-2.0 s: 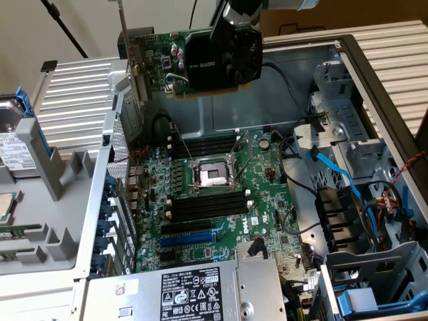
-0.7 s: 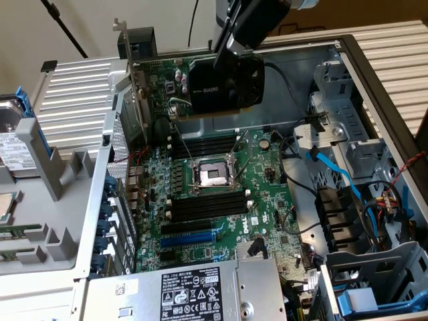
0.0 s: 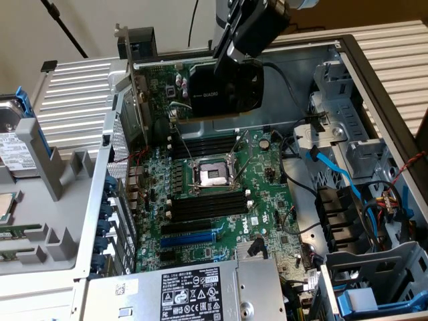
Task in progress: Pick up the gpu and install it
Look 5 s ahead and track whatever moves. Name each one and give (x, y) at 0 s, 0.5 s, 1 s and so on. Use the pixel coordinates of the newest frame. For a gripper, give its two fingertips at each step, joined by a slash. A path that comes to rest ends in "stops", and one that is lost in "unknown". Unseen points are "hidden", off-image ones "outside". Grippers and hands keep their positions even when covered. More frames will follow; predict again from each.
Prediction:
Quadro graphics card: (198, 92) (198, 96) (198, 101) (198, 108) (198, 114) (199, 120) (200, 125) stops
black two-finger gripper: (220, 78)/(221, 70) (220, 81)/(221, 74) (220, 86)/(220, 80) (219, 93)/(220, 86) (219, 101)/(220, 94) (219, 107)/(220, 100) (220, 112)/(221, 106) stops

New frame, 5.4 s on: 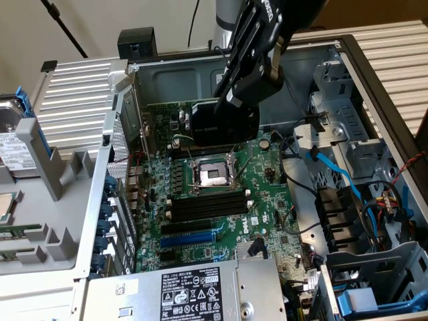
Quadro graphics card: (199, 126) (199, 126) (198, 125) (197, 125) (197, 124) (196, 128) (196, 133) (196, 134) (196, 136) (196, 139) (197, 144)
black two-finger gripper: (219, 114)/(220, 107) (219, 113)/(220, 107) (218, 113)/(219, 106) (218, 113)/(219, 106) (217, 112)/(218, 106) (217, 116)/(217, 110) (217, 122)/(217, 116) (217, 124)/(217, 117) (217, 126)/(217, 119) (217, 129)/(218, 122) (217, 134)/(218, 127)

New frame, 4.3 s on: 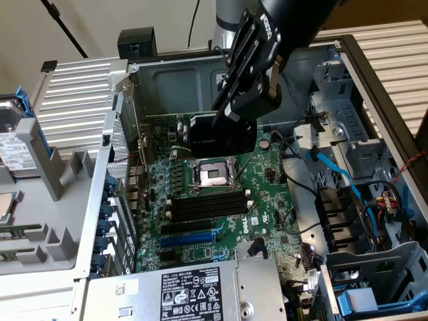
Quadro graphics card: (196, 138) (196, 142) (196, 147) (196, 153) (195, 161) (194, 170) (193, 178) (192, 185) (191, 191) (190, 196) (189, 199)
black two-finger gripper: (217, 127)/(217, 120) (217, 132)/(218, 125) (217, 137)/(218, 131) (216, 144)/(217, 138) (216, 152)/(216, 145) (215, 162)/(215, 155) (213, 171)/(214, 164) (212, 178)/(212, 172) (210, 185)/(211, 179) (209, 189)/(209, 183) (208, 193)/(208, 187)

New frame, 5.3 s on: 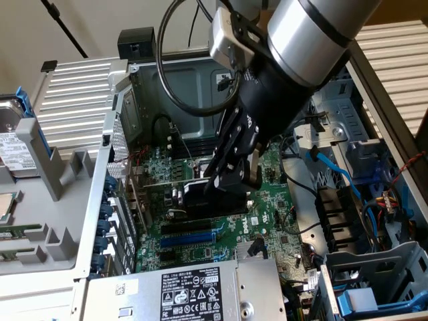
Quadro graphics card: (189, 201) (190, 202) (189, 200) (189, 199) (189, 200) (188, 200) (186, 202) (184, 203) (181, 205) (180, 208) (178, 210)
black two-finger gripper: (207, 194)/(208, 188) (208, 195)/(208, 189) (208, 193)/(208, 187) (207, 192)/(208, 186) (206, 192)/(207, 186) (205, 192)/(206, 186) (203, 194)/(204, 188) (202, 195)/(202, 189) (199, 197)/(200, 191) (197, 200)/(198, 194) (196, 202)/(196, 196)

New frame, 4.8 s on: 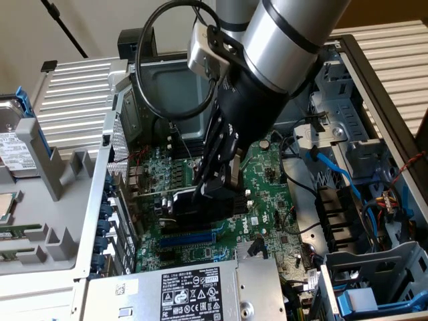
black two-finger gripper: (196, 202)/(197, 196) (195, 203)/(196, 197) (195, 204)/(195, 198) (194, 205)/(194, 199) (193, 206)/(194, 200) (192, 207)/(193, 201) stops

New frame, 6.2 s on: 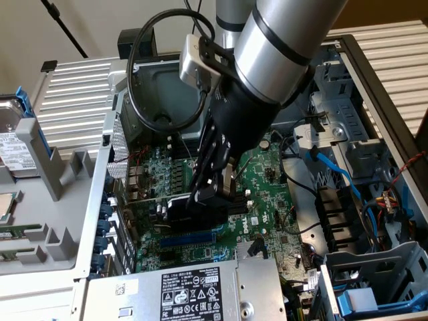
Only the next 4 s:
black two-finger gripper: (190, 209)/(191, 203) (192, 209)/(192, 203) (193, 209)/(194, 203) (195, 208)/(196, 202) stops

